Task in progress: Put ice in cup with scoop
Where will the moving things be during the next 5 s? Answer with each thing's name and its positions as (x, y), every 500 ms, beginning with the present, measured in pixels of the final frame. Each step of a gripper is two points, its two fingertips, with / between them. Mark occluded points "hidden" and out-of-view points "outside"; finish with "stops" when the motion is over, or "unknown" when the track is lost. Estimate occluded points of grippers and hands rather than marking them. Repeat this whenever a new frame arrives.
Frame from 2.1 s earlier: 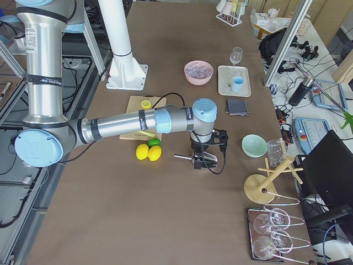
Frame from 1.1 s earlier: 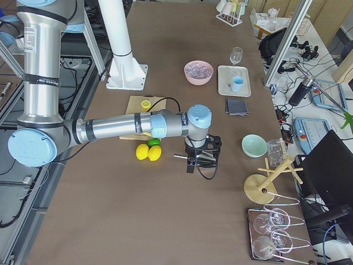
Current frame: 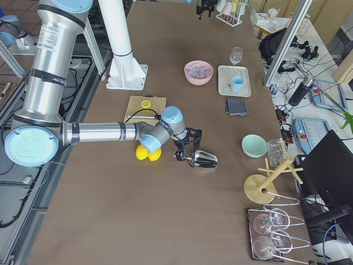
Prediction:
metal scoop: (200, 159) (200, 159) (200, 159) (200, 158) (201, 148) (208, 127) (210, 110) (208, 96) (205, 86) (204, 80) (202, 74)
robot's left gripper: (209, 16)/(200, 19) (211, 25)/(201, 26) (207, 40)/(196, 40) (209, 50)/(198, 50) (209, 58)/(198, 58) (209, 62)/(197, 62) (207, 66)/(196, 65) stops
robot's right gripper: (188, 143)/(184, 158) (183, 148)/(179, 162) (181, 151)/(178, 163) (179, 157)/(178, 162) (179, 148)/(179, 151) (186, 126)/(187, 129) (192, 116)/(194, 119) (191, 103)/(194, 105) (198, 94)/(201, 95) (200, 81)/(204, 81) (200, 74)/(204, 74)

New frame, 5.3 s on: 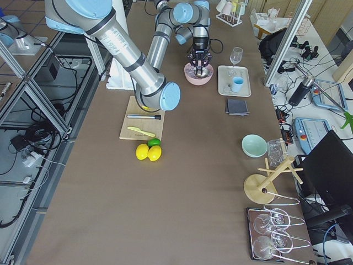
robot's right gripper: (197, 75)/(201, 75) (197, 68)/(201, 68) (199, 66)/(202, 66) (197, 72)/(200, 72) (194, 74)/(198, 74) (195, 77)/(198, 77) (194, 80)/(197, 80) (195, 84)/(199, 84) (197, 86)/(200, 86) (194, 85)/(197, 86) (192, 85)/(195, 86)

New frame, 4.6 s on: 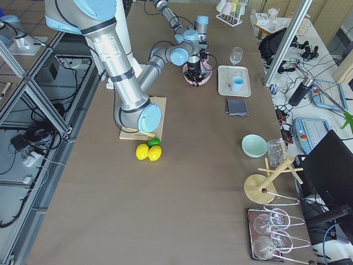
metal scoop: (199, 73) (203, 70) (220, 72) (240, 76) (238, 77) (237, 78) (234, 80) (229, 84) (228, 109) (214, 140) (209, 147)
robot's left gripper: (204, 66)/(193, 66) (204, 66)/(193, 66) (204, 66)/(193, 66) (204, 66)/(192, 66) (202, 63)/(190, 62) (202, 57)/(191, 56) (209, 43)/(199, 45) (211, 25)/(205, 30) (211, 8)/(209, 14) (206, 1)/(206, 6) outside/(203, 4)
robot's right gripper: (194, 85)/(197, 86) (192, 85)/(195, 86) (203, 85)/(206, 87) (226, 88)/(228, 90) (227, 88)/(230, 89) (225, 83)/(228, 85) (225, 84)/(228, 85) (218, 88)/(221, 90) (208, 113)/(210, 115) (210, 126)/(208, 137) (204, 138)/(202, 153)

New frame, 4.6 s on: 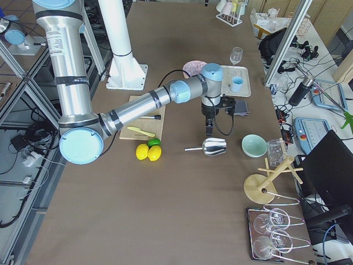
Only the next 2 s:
robot's right gripper: (210, 128)/(207, 140) (203, 141)/(200, 157) (200, 147)/(196, 164) stops

